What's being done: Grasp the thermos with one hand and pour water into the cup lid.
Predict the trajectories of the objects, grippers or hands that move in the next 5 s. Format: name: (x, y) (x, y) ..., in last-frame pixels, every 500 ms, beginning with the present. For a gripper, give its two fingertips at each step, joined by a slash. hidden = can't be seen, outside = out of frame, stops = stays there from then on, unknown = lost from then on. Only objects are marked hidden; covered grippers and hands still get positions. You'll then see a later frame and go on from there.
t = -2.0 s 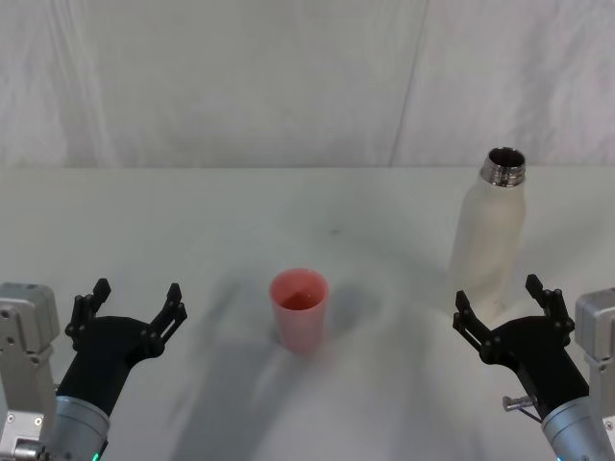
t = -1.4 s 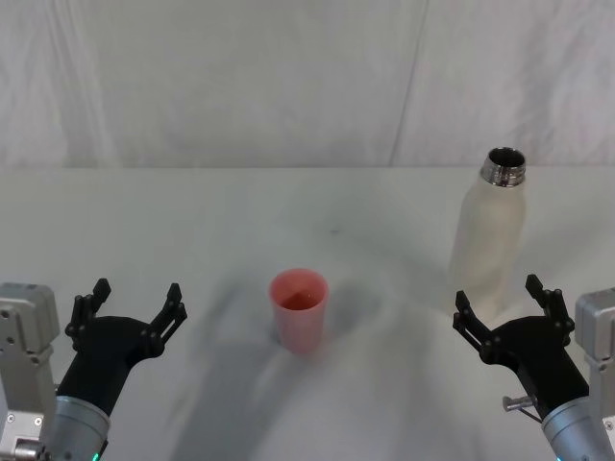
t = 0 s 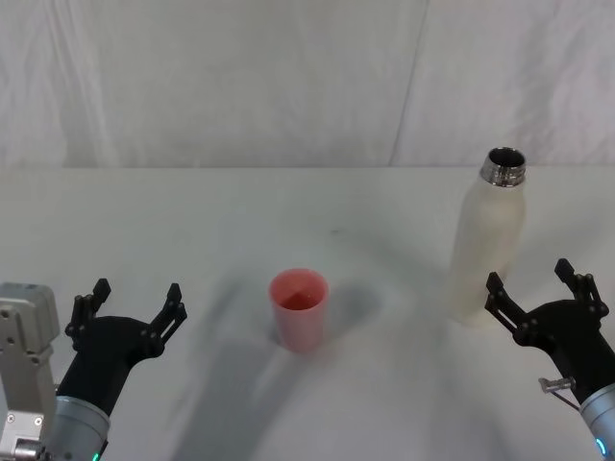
cream thermos bottle: (488, 238) (488, 238) (488, 238) (488, 238) (488, 238) (488, 238) (488, 238) (488, 238) (489, 238) (482, 237) (471, 219)
robot's right gripper: (493, 274)/(557, 264) (479, 269)/(539, 258) (472, 262)/(531, 251) (468, 257)/(526, 246) (466, 251)/(523, 239) (462, 245)/(519, 234) (458, 244)/(513, 232) (454, 238)/(509, 227) (456, 239)/(508, 228) (452, 241)/(505, 226) (439, 230)/(491, 206)

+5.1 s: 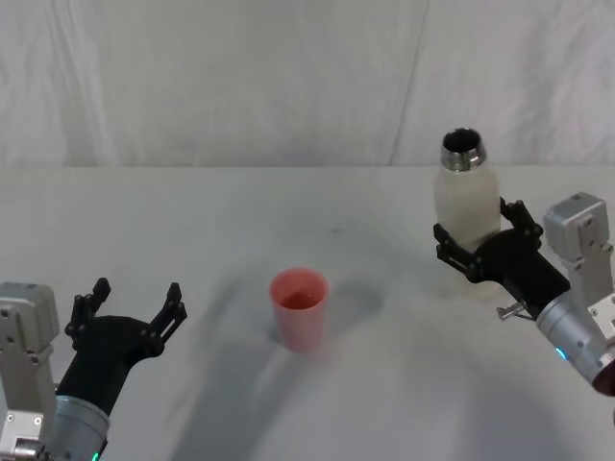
cream thermos bottle: (469, 214) (458, 203) (447, 192) (430, 205) (413, 217) (396, 230) (391, 230) (386, 230) (387, 228) (390, 226) (392, 224)
robot's right gripper: (437, 226)/(489, 200) (431, 211)/(482, 174) (424, 214)/(469, 167) (401, 224)/(439, 173) (385, 239)/(413, 185) (377, 252)/(399, 199) (370, 254)/(386, 202) (370, 253)/(383, 202) (372, 250)/(384, 199) (374, 248)/(385, 198) (377, 246)/(386, 197)

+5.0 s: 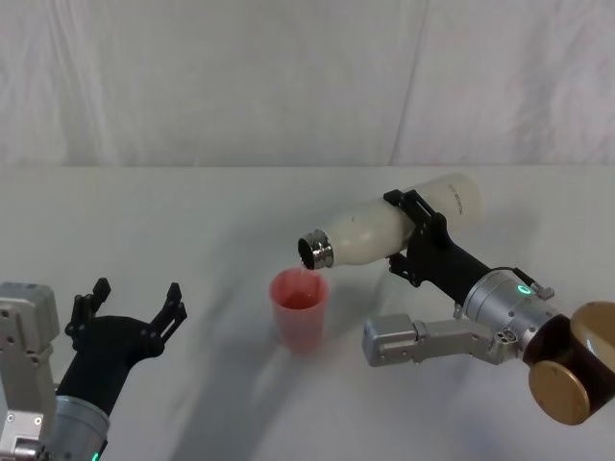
cream thermos bottle: (392, 224) (393, 223) (394, 223) (395, 223) (394, 222) (394, 222) (393, 222) (394, 220) (394, 217) (394, 214) (428, 184)
robot's right gripper: (377, 246)/(386, 197) (380, 245)/(389, 196) (380, 245)/(388, 197) (381, 245)/(389, 197) (380, 244)/(388, 196) (379, 243)/(386, 195) (379, 243)/(386, 195) (379, 241)/(386, 193) (379, 242)/(392, 192) (374, 237)/(401, 185) (394, 207)/(445, 164)

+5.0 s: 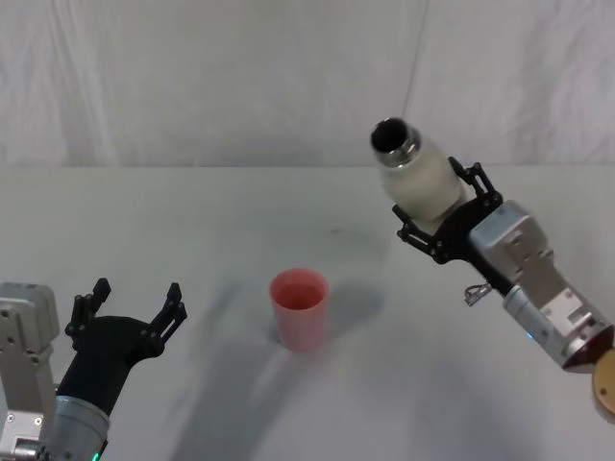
cream thermos bottle: (428, 184) (446, 181) (463, 188) (480, 195) (493, 203) (495, 215) (496, 228) (497, 233) stops
robot's right gripper: (394, 207)/(445, 164) (413, 197)/(468, 164) (434, 196)/(488, 173) (448, 202)/(502, 182) (461, 211)/(513, 194) (467, 227)/(519, 211) (467, 235)/(517, 220) (464, 240)/(514, 225) stops

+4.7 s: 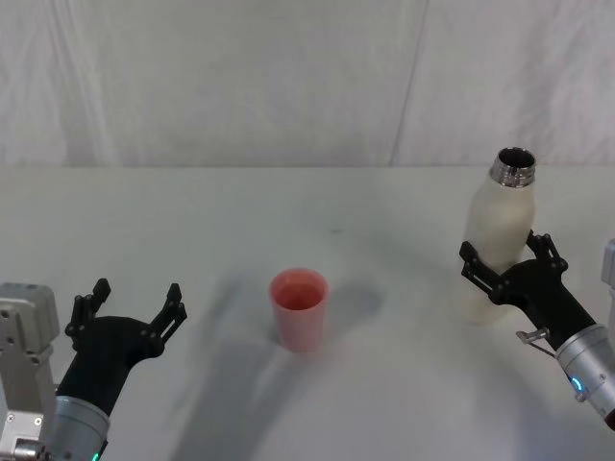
robot's right gripper: (464, 243)/(516, 227) (463, 242)/(516, 226) (466, 243)/(519, 228) (471, 247)/(524, 232) (480, 250)/(534, 237) (484, 260)/(538, 247) (487, 272)/(542, 258) (485, 282)/(542, 267) (480, 294)/(538, 280) (471, 303)/(528, 287) (472, 302)/(529, 286)

